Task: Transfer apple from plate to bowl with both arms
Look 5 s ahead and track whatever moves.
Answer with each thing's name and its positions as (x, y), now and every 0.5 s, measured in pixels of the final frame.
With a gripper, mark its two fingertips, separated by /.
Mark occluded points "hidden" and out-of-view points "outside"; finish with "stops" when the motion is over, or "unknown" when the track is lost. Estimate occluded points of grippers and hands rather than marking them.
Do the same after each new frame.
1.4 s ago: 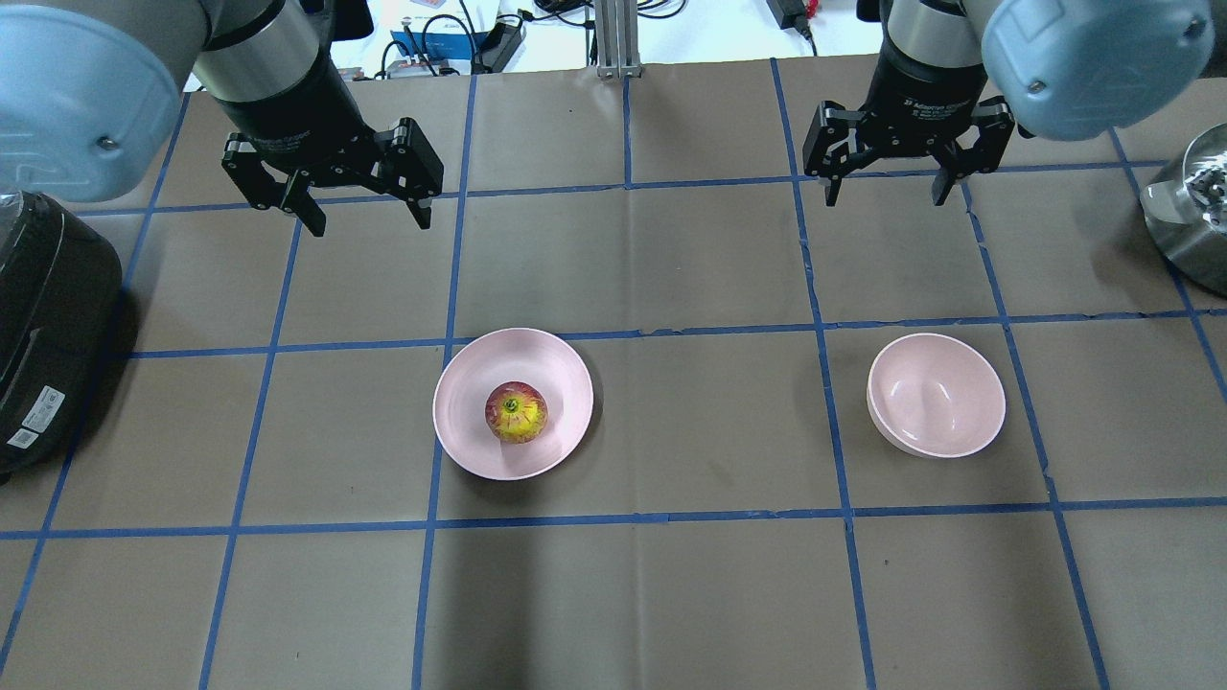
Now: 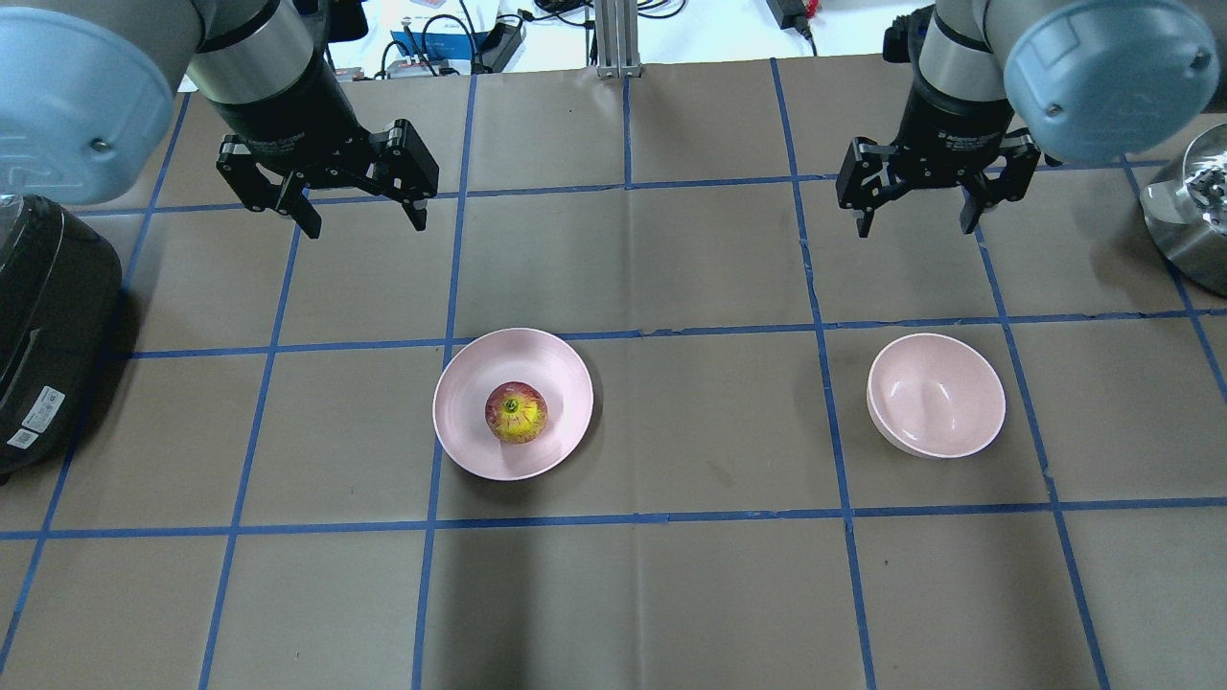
red-yellow apple: (516, 412) (516, 412) (516, 412) (516, 412) (516, 412) (516, 412) (516, 412) (514, 414) (511, 415) (508, 411) (569, 384)
pink bowl: (936, 395) (936, 395) (936, 395) (925, 389) (866, 361) (787, 371) (750, 387) stops
robot's left gripper: (323, 231)/(419, 223) (328, 247)/(423, 239) (344, 269)/(436, 257) (416, 346)/(499, 330) (471, 383)/(545, 367) (483, 398)/(555, 393) (480, 401)/(551, 404) (487, 394)/(554, 397) (496, 392)/(541, 396) (490, 392)/(534, 394) (532, 354)/(580, 346)
robot's right gripper: (866, 227)/(960, 225) (955, 296)/(1037, 294) (954, 375)/(1027, 377) (974, 391)/(998, 392) (924, 366)/(927, 366) (845, 374)/(848, 375) (808, 389)/(812, 389) (789, 341)/(849, 346) (854, 199)/(950, 201) (875, 157)/(980, 158) (917, 177)/(1027, 169)

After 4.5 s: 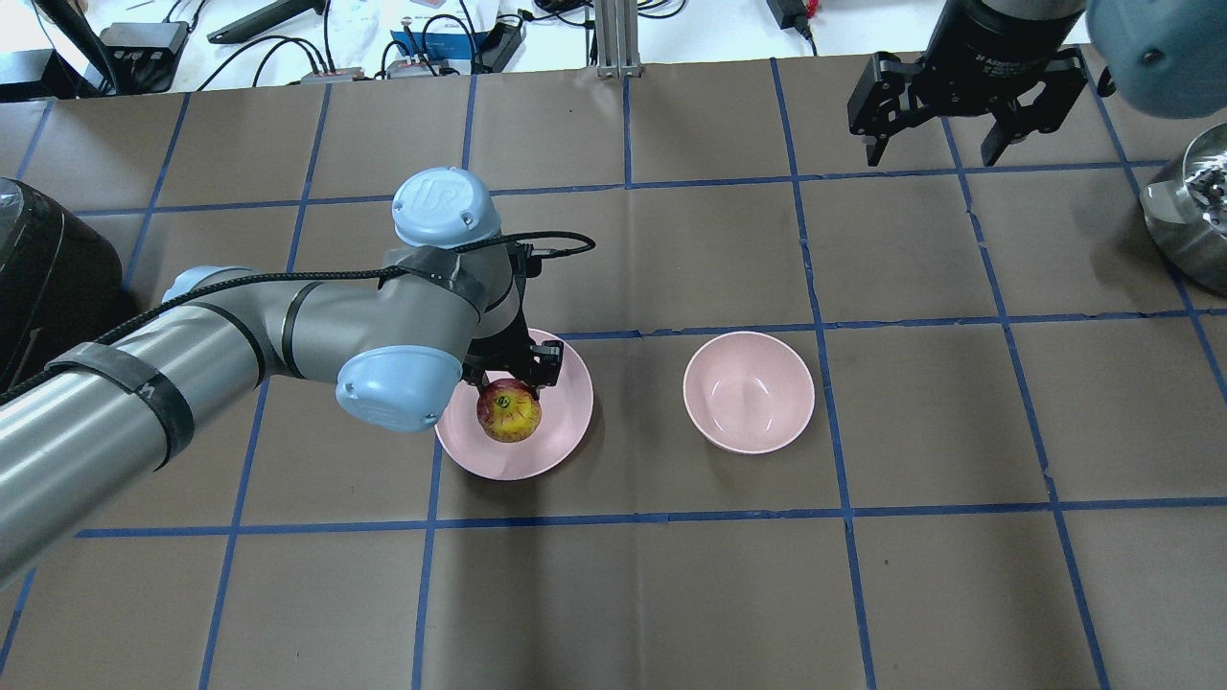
red-yellow apple: (508, 410) (570, 383) (646, 362) (730, 362) (750, 385) (752, 401) (758, 401) (753, 401) stops
robot's left gripper: (490, 391)/(535, 393) (534, 354)/(581, 345) (611, 352)/(657, 338) (697, 352)/(739, 332) (719, 380)/(761, 362) (718, 385)/(763, 366) (690, 351)/(764, 324) (571, 278)/(656, 256) (496, 244)/(585, 224) (432, 238)/(524, 228) (346, 259)/(442, 254)
robot's right gripper: (875, 158)/(981, 159) (919, 178)/(1029, 169) (989, 185)/(1109, 162) (995, 183)/(1115, 159) (995, 183)/(1115, 159) (996, 184)/(1116, 160) (996, 185)/(1116, 161) (993, 184)/(1113, 161) (977, 180)/(1095, 161) (892, 176)/(999, 177) (857, 167)/(958, 175)

